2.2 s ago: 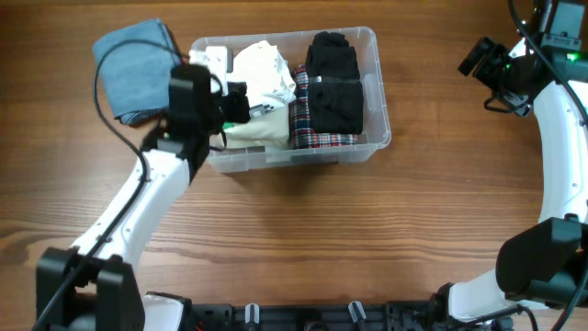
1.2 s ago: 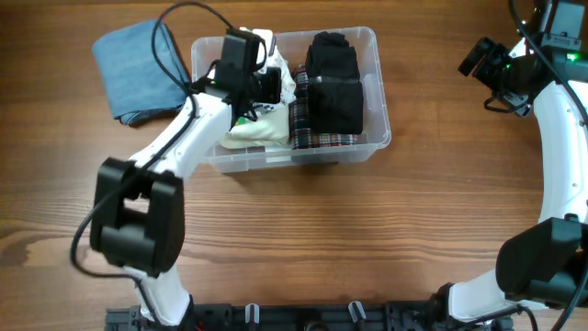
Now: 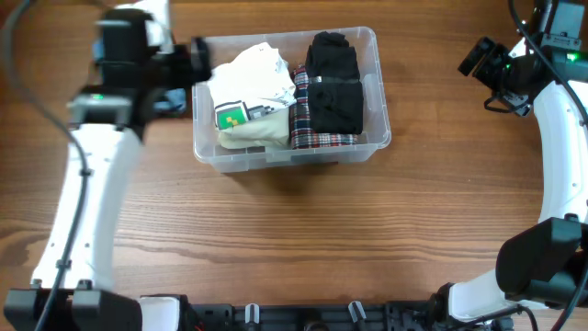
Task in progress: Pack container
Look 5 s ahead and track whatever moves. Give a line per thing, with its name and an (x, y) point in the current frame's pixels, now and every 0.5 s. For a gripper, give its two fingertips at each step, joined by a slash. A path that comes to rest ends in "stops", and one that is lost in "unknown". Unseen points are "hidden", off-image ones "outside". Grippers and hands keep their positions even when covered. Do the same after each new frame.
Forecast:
folded blue jeans: (140, 72) (141, 72) (142, 71) (143, 69) (146, 63) (143, 59) (141, 49) (184, 53) (232, 53) (254, 62) (262, 74)
robot's left gripper: (153, 60)/(200, 49) (85, 103)/(112, 73) (98, 109)/(120, 82) (113, 96)/(136, 73) (133, 82)/(135, 81) (116, 50)/(117, 49) (108, 40)/(110, 38) (152, 51)/(153, 50) (208, 48)/(209, 46) (236, 58)/(239, 56) (230, 84)/(252, 68)

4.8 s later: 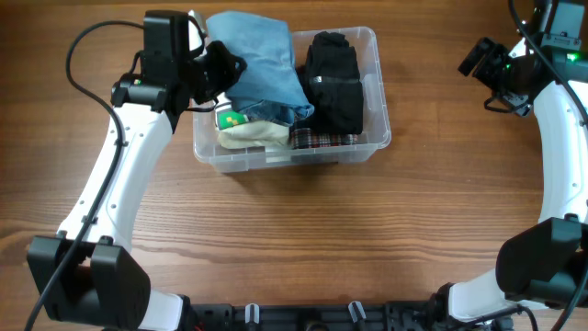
folded blue jeans: (262, 69) (263, 82) (255, 86) stops
robot's left gripper: (240, 66)/(243, 63) (229, 78)/(253, 62) (200, 59)/(224, 50) (245, 38)/(246, 38) (266, 70)/(266, 70) (265, 73)/(265, 73) (244, 90)/(246, 90) (235, 95)/(252, 92) (178, 122)/(232, 115) (114, 183)/(172, 168) (129, 158)/(180, 154)

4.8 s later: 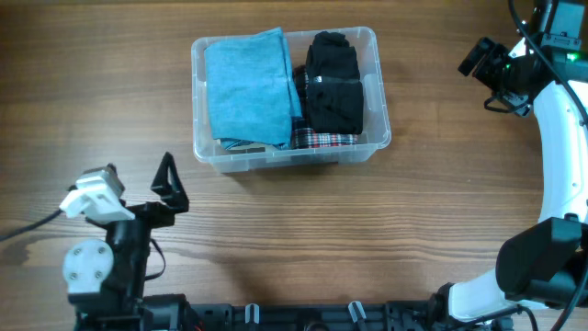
robot's left gripper: (117, 162)/(169, 153) (148, 170)/(195, 168) (155, 176)/(200, 174) stops
robot's right gripper: (465, 64)/(504, 92) (465, 64)/(504, 92) (465, 64)/(504, 91) (465, 64)/(504, 92) (464, 52)/(506, 79) (461, 106)/(523, 102) (416, 162)/(470, 147) (408, 172)/(458, 159) (405, 175)/(454, 164) (411, 173)/(460, 164) (411, 173)/(460, 165)

